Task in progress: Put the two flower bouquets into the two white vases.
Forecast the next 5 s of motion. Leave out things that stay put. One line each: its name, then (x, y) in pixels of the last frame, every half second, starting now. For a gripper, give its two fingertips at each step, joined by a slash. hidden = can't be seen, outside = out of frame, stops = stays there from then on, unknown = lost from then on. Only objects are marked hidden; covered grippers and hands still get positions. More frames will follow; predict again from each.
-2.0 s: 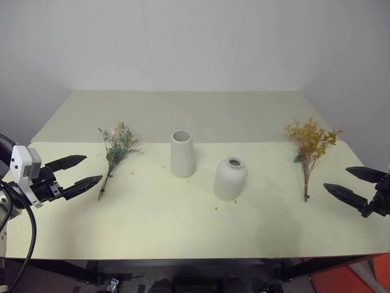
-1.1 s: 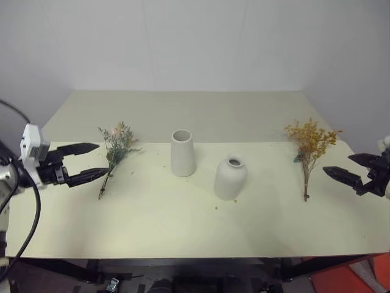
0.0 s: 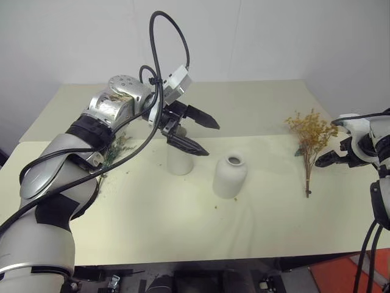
yellow flower bouquet: (310, 142) (308, 140) (307, 140) (307, 140) (291, 140) (301, 120) (314, 77) (328, 35) (307, 38) (285, 47) (263, 56)
left gripper: (220, 128)/(209, 154) (224, 134)/(212, 161) (220, 135)/(207, 163) (215, 139)/(203, 165) (216, 139)/(204, 166) (216, 137)/(204, 164) (205, 136)/(195, 162) (191, 136)/(183, 160) (186, 137)/(179, 161) (185, 136)/(178, 160) (183, 135)/(176, 159)
right gripper: (317, 161)/(315, 164) (303, 168)/(300, 172) (297, 176)/(295, 180) (302, 175)/(300, 179) (302, 177)/(300, 180) (308, 158)/(307, 161) (302, 132)/(300, 134) (294, 107)/(291, 108) (275, 112)/(272, 114) (255, 124)/(252, 125) (236, 136)/(232, 137)

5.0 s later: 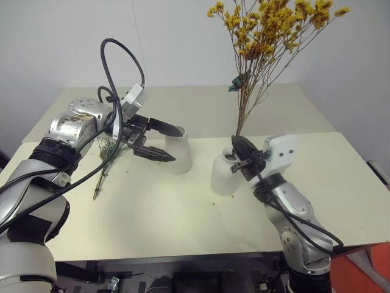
yellow flower bouquet: (263, 56) (247, 98) (239, 123) (239, 123) (238, 125) (243, 124) (242, 123) (241, 123) (240, 121) (237, 120) (236, 120)
left gripper: (183, 135)/(176, 159) (183, 134)/(177, 158) (183, 133)/(177, 157) (179, 126)/(174, 150) (158, 129)/(157, 150) (128, 139)/(137, 153) (114, 164)/(113, 169) (91, 170)/(89, 173) (105, 171)/(103, 174) (112, 175)/(110, 178) (107, 180)/(105, 183)
right gripper: (236, 136)/(232, 137) (244, 136)/(227, 139) (247, 139)/(230, 144) (274, 144)/(255, 151) (259, 164)/(247, 180) (228, 145)/(215, 170) (207, 146)/(196, 167) (183, 141)/(171, 161) (176, 142)/(163, 162) (173, 141)/(160, 161) (174, 140)/(160, 159)

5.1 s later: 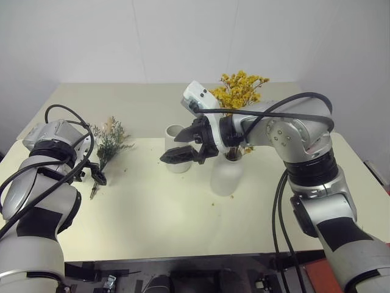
green mixed flower bouquet: (107, 150) (107, 150) (109, 150) (114, 148) (119, 138) (124, 136) (122, 141) (121, 146) (121, 148) (121, 146) (121, 124)
left gripper: (106, 181)/(104, 184) (102, 180)/(100, 183) (99, 178)/(97, 181) (99, 173)/(97, 177) (99, 159)/(98, 162) (102, 153)/(100, 156) (104, 162)/(102, 165) (106, 171)/(104, 175) (108, 178)/(105, 181) (107, 176)/(105, 178) (107, 157)/(105, 160)

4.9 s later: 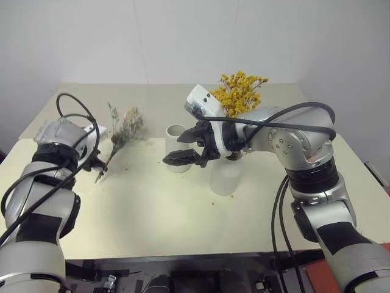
yellow flower bouquet: (236, 120) (239, 120) (243, 120) (244, 121) stops
green mixed flower bouquet: (121, 137) (125, 95) (131, 58) (153, 38) (163, 38) (174, 46) (175, 50) (175, 52) (181, 74) (190, 103) (191, 103)
left gripper: (108, 167)/(106, 170) (119, 143)/(117, 145) (135, 124)/(133, 127) (163, 104)/(161, 107) (176, 103)/(174, 106) (181, 110)/(179, 114) (180, 112)/(179, 115) (180, 114)/(178, 116) (175, 111)/(176, 115) (158, 109)/(161, 114) (136, 118)/(138, 124)
right gripper: (176, 140)/(162, 161) (181, 137)/(166, 157) (186, 133)/(171, 152) (189, 129)/(172, 149) (188, 129)/(169, 148) (188, 131)/(169, 148) (190, 129)/(170, 148) (192, 128)/(172, 148) (192, 128)/(172, 149) (193, 130)/(173, 150) (228, 136)/(209, 158)

